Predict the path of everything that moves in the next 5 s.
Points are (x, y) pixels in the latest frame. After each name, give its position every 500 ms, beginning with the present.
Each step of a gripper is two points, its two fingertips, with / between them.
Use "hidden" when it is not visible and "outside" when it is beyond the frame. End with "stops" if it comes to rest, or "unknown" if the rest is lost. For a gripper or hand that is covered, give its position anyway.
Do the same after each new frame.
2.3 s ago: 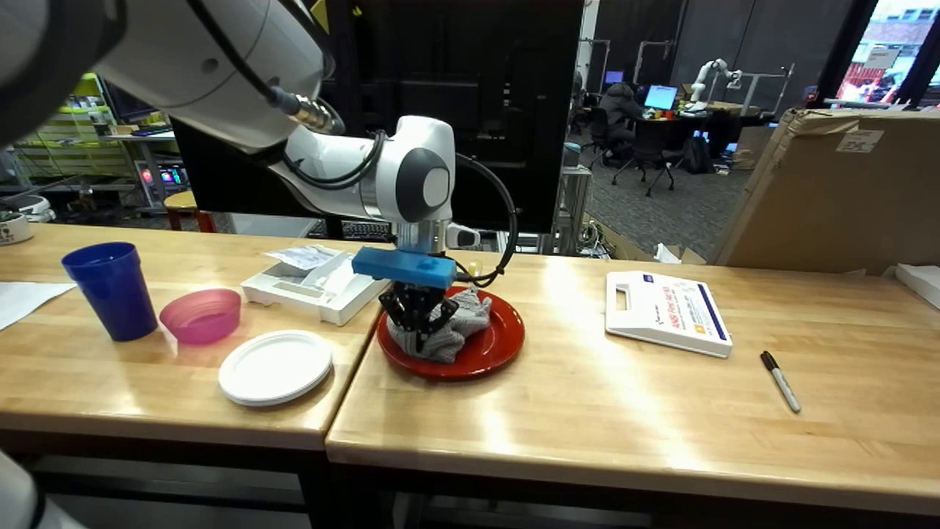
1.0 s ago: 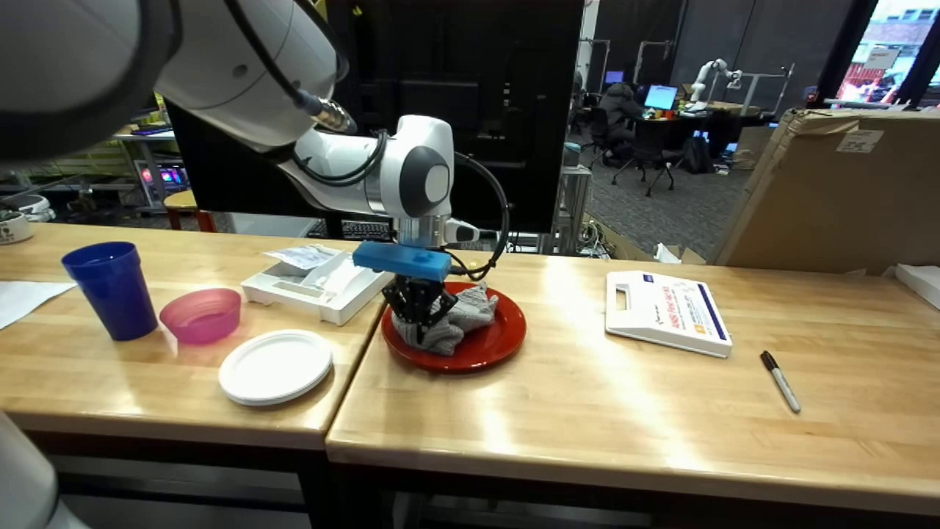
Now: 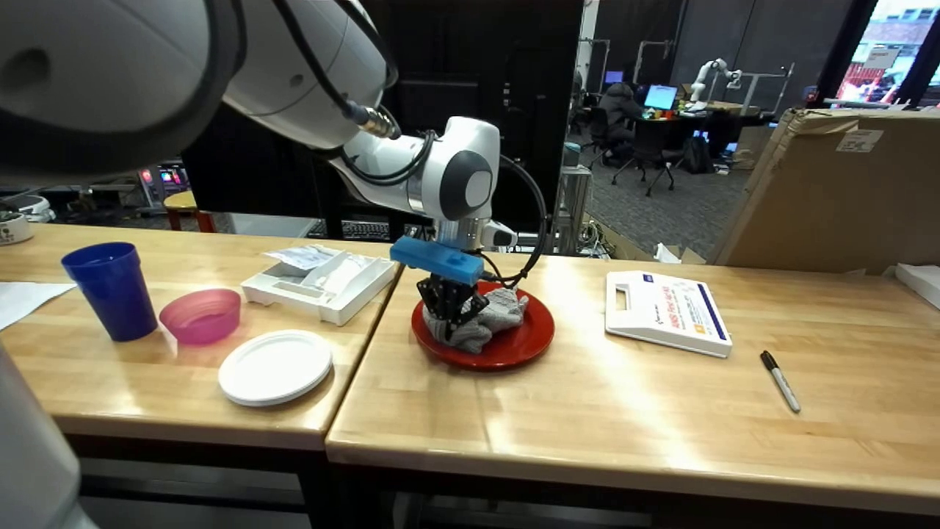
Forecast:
red plate: (482, 325) (462, 324) (451, 323) stops
gray knitted cloth: (473, 319) (452, 318) (440, 317) stops
gripper: (447, 341)/(444, 339) (428, 341)/(425, 340) (416, 340)/(413, 339) (417, 338)/(414, 338) (418, 336)/(415, 335) (422, 326)/(420, 326) (431, 302)/(428, 302) (439, 316)/(417, 309) (449, 340)/(404, 327) (440, 352)/(408, 342) (428, 348)/(422, 346)

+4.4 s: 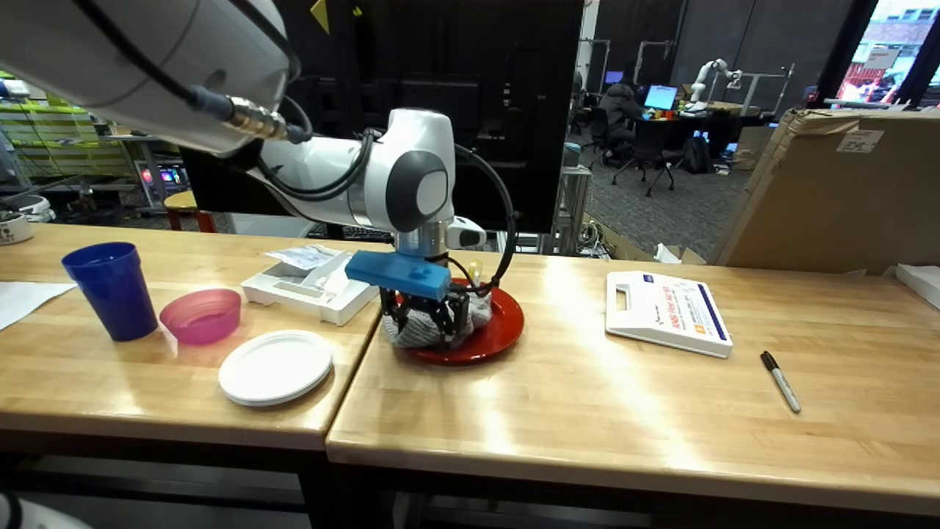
gray knitted cloth: (436, 319) (441, 321) (446, 323) (462, 324) (467, 322) (461, 316) (443, 312) (442, 312) (441, 313) (443, 311) (450, 308)
gripper: (443, 351)/(405, 340) (430, 349)/(419, 346) (435, 344)/(432, 343) (488, 347)/(485, 347) (499, 336)/(495, 336) (479, 322)/(475, 323) (446, 325)/(443, 324) (442, 327)/(439, 327) (450, 330)/(447, 331) (454, 328)/(452, 329) (476, 322)/(475, 324)

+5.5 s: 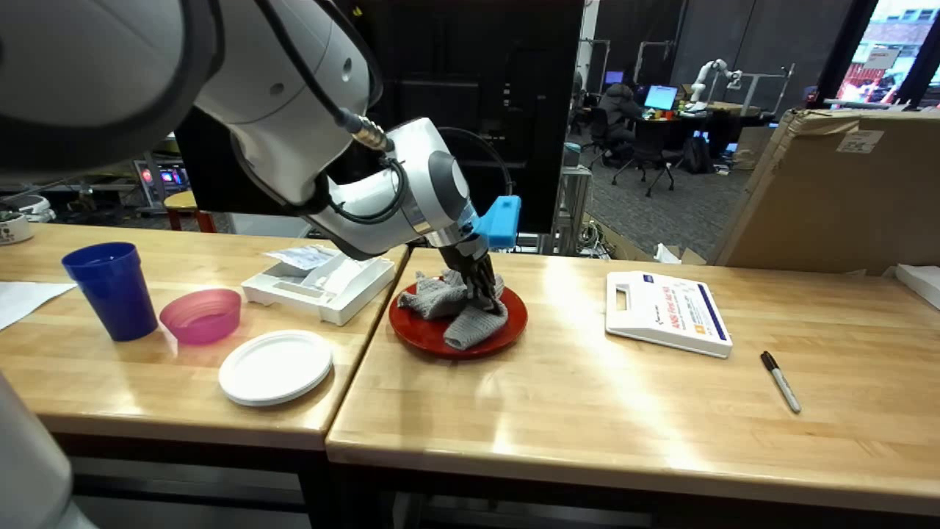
red plate: (458, 317) (458, 317) (457, 317) (449, 317) (425, 313) (422, 310) (419, 307) (420, 307) (412, 307) stops
gray knitted cloth: (457, 306) (461, 306) (453, 308) (431, 310) (402, 304) (405, 298) (408, 291) stops
gripper: (496, 313)/(496, 315) (504, 316)/(504, 318) (487, 328)/(486, 329) (437, 332)/(434, 333) (394, 329)/(391, 328) (371, 314)/(368, 312) (379, 302)/(377, 300) (385, 299)/(383, 297) (370, 299)/(368, 297) (370, 298)/(369, 296) (382, 305)/(381, 303)

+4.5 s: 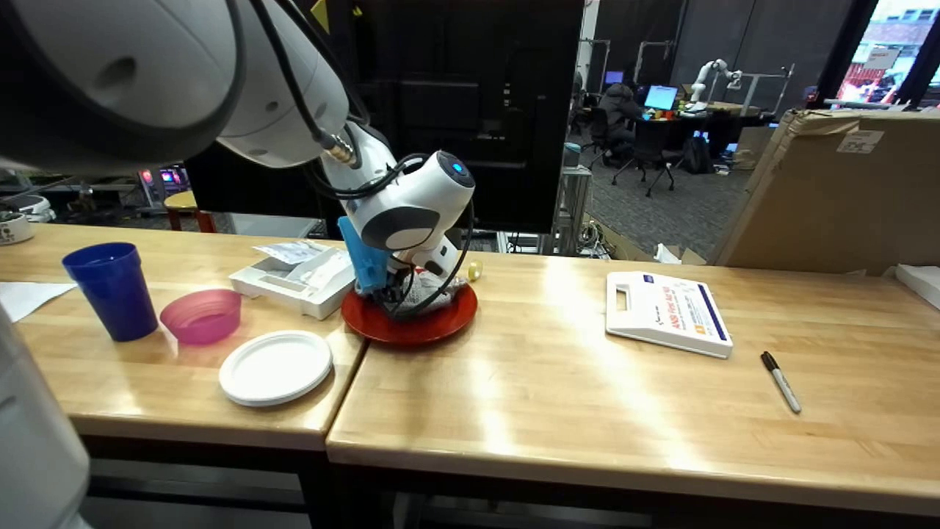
gray knitted cloth: (408, 291) (410, 291) (413, 292) (417, 293) (434, 295) (436, 296) (435, 297) (440, 299) stops
gripper: (369, 298)/(369, 295) (381, 305)/(381, 303) (374, 305)/(374, 303) (367, 300)/(368, 298) (396, 293)/(398, 291) (392, 297)/(394, 296) (383, 296)/(385, 294) (381, 310)/(387, 305) (396, 312)/(397, 310) (383, 299)/(385, 298) (389, 289)/(391, 288)

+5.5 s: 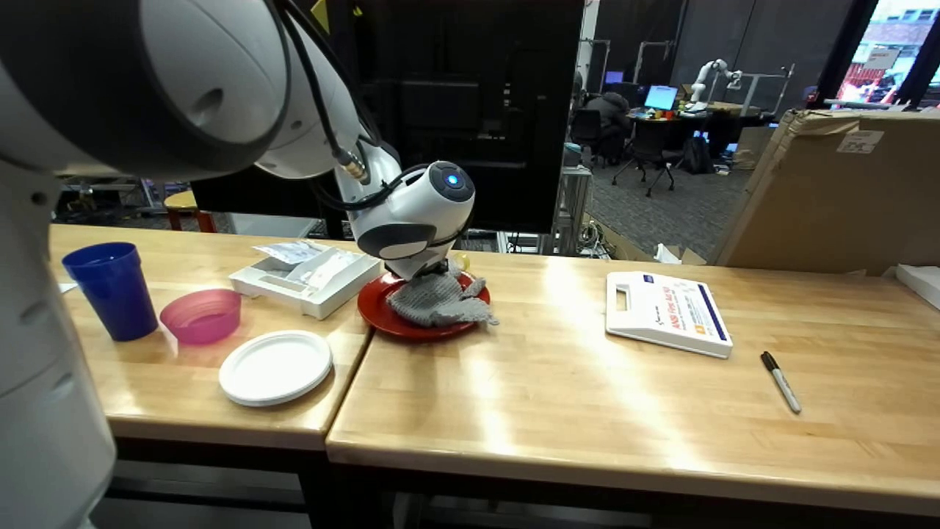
gray knitted cloth: (439, 301) (442, 301) (444, 308) (452, 316) (455, 313) (472, 299) (500, 292) (523, 304) (529, 328) (534, 345) (536, 350)
gripper: (406, 281)/(408, 281) (418, 281)/(420, 281) (401, 293)/(404, 293) (401, 304)/(404, 303) (403, 297)/(405, 296) (440, 258)/(442, 257) (488, 234)/(491, 233) (532, 244)/(534, 243) (535, 270)/(538, 269) (512, 314)/(517, 313) (496, 319)/(525, 320)

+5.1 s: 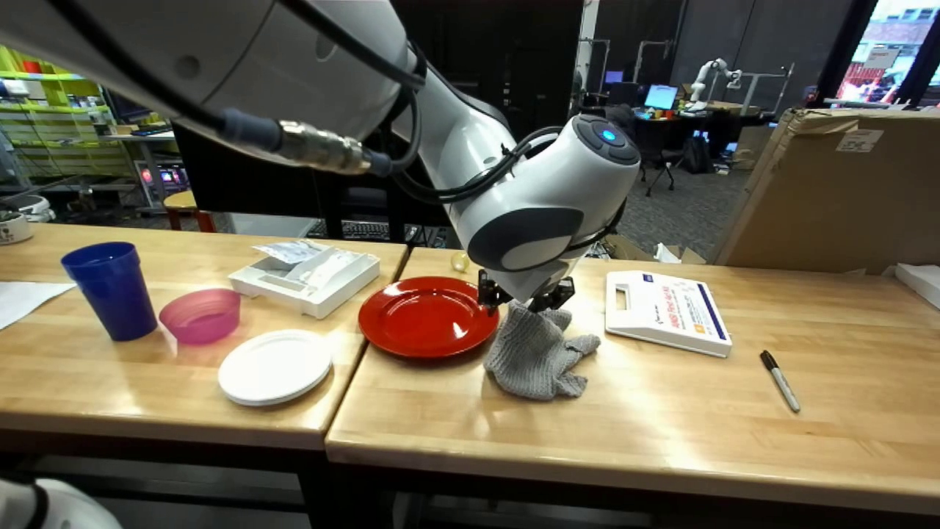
gripper: (490, 313)/(526, 315) (469, 285)/(518, 286) (428, 273)/(474, 273) (412, 291)/(457, 294) (408, 312)/(453, 317) (404, 316)/(448, 322) (404, 316)/(448, 323) (407, 311)/(450, 317) (406, 315)/(449, 322) (405, 308)/(448, 312) (403, 285)/(448, 282)

